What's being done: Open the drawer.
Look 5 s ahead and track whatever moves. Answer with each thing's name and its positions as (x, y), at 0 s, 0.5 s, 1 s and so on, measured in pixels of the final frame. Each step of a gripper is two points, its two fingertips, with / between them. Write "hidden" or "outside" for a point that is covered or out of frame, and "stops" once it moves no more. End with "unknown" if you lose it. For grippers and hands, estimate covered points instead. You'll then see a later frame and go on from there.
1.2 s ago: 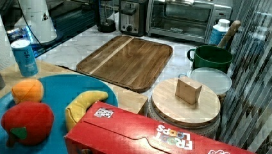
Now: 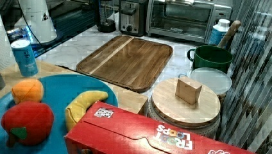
black robot gripper: outside (107, 13)/(129, 9) (91, 34)/(115, 27) (80, 52)/(104, 43) (89, 60)/(108, 51) (94, 69)/(112, 59) (91, 74)/(109, 65) (87, 77)/(106, 68) (85, 78)/(105, 70) (85, 78)/(107, 72) (85, 78)/(109, 74)

